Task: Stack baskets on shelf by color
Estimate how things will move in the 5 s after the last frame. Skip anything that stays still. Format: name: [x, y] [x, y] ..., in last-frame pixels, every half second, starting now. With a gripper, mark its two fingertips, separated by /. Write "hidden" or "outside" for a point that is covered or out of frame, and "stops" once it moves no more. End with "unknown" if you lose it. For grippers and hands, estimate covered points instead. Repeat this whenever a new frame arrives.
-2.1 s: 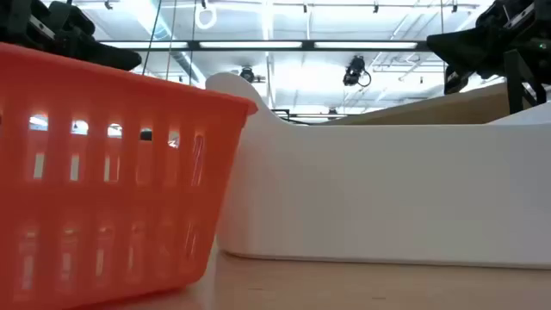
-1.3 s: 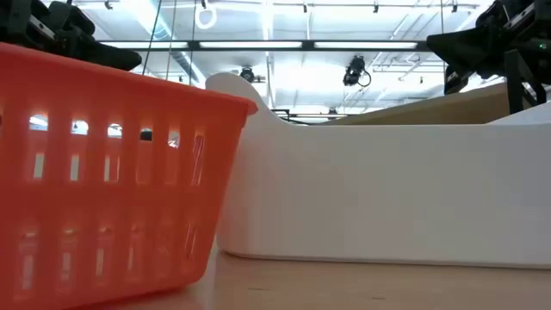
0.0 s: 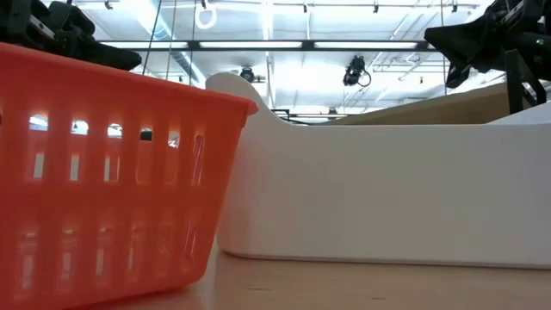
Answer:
robot's left gripper: [142, 62]/[140, 60] [145, 51]/[142, 47] [152, 73]/[149, 59] [177, 89]/[175, 77] [199, 118]/[188, 121] [203, 143]/[186, 150] [201, 161]/[191, 165] [189, 162]/[189, 162] [198, 120]/[197, 120] [224, 45]/[224, 45] [273, 56]/[273, 56]
robot's right gripper: [424, 33]/[424, 34] [431, 14]/[431, 15] [438, 1]/[437, 2] [433, 10]/[432, 11] [431, 14]/[431, 14] [430, 15]/[430, 16] [429, 17]/[429, 18] [427, 24]/[427, 24] stops

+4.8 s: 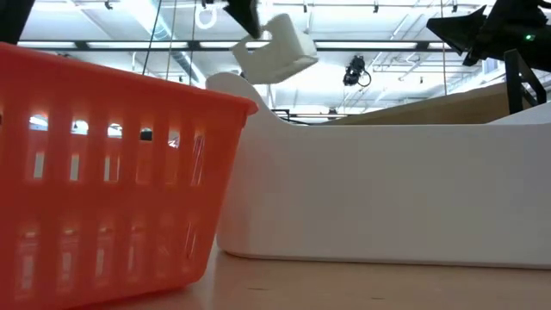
small white bin with handles: [275, 53] [321, 68] [331, 94] [329, 102] [334, 106] [335, 107] [332, 106] [334, 106] [324, 99] [326, 102] [328, 104]
robot's left gripper: [261, 42]/[261, 42] [295, 63]/[294, 63] [296, 87]/[296, 87] [297, 88]/[294, 89] [305, 82]/[301, 85] [308, 82]/[301, 87] [304, 93]/[298, 97] [307, 91]/[301, 95] [302, 94]/[302, 95] [303, 94]/[301, 95] [306, 90]/[302, 93]

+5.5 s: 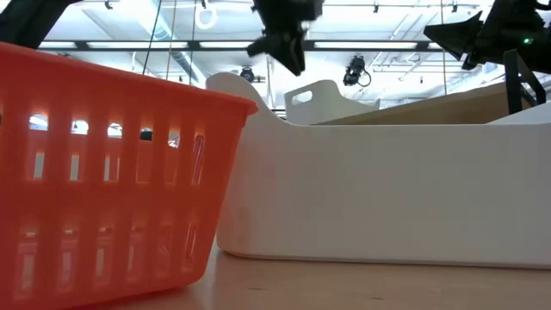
robot's left gripper: [303, 69]/[299, 73] [252, 50]/[245, 45] outside [366, 1]/outside [249, 56]/[250, 48] [237, 59]/[240, 53] [233, 55]/[237, 50] [225, 48]/[228, 43] [219, 41]/[222, 35] stops
robot's right gripper: [424, 29]/[424, 30] [425, 28]/[425, 29] [428, 19]/[428, 20] outside [430, 13]/[429, 14] outside [340, 15]/[333, 22] [397, 104]/[379, 108] [400, 163]/[381, 163] [378, 171]/[367, 170] [363, 165]/[362, 165]

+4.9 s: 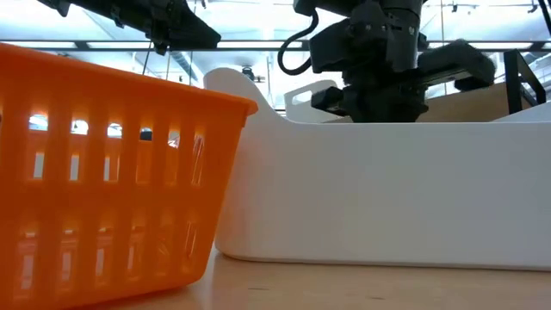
green slotted basket: hidden [289, 95] [319, 51] [333, 13] [337, 24] [344, 38] [362, 23] [382, 36] [403, 68] [408, 88] [392, 90]
robot's right gripper: [369, 170]/[367, 170] [312, 87]/[312, 87] outside outside outside outside outside outside [420, 45]/[421, 45] [389, 88]/[390, 89] [376, 79]/[377, 80]

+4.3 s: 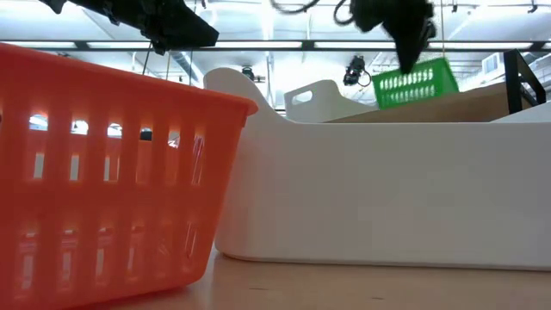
green slotted basket: [415, 87] [398, 89] [385, 92] [383, 96] [383, 96] [383, 96] [383, 96] [383, 96] [384, 96] stops
robot's right gripper: [405, 73]/[406, 74] [383, 92]/[384, 92] [371, 78]/[372, 79] [368, 79]/[371, 82] [362, 77]/[366, 81] [383, 57]/[386, 63] [398, 67]/[397, 68] [405, 85]/[406, 83] [416, 96]/[417, 95] stops

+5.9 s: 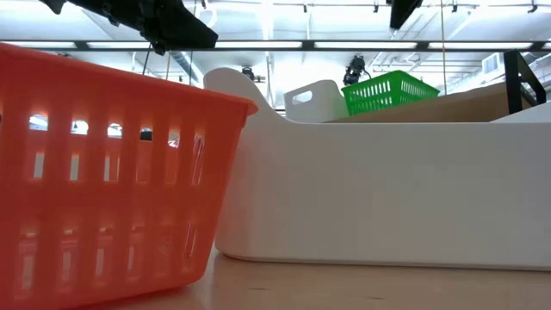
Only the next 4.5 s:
large white bin: [403, 185] [403, 185] [403, 185] [403, 185] [403, 185] [403, 185] [403, 185] [403, 185] [320, 183] [288, 181]
orange slotted basket: [95, 177] [95, 177] [95, 177] [95, 177] [95, 177] [95, 177] [95, 177] [95, 177] [53, 177] [49, 178]
red plastic basket: hidden hidden hidden hidden hidden hidden hidden hidden [523, 39] [441, 2]
robot's left gripper: [216, 44]/[218, 38] [215, 42]/[217, 35] [217, 30]/[217, 21] [216, 27]/[216, 16] [209, 12]/outside outside outside outside outside outside
robot's right gripper: [396, 25]/[394, 31] outside outside outside outside outside outside outside outside outside

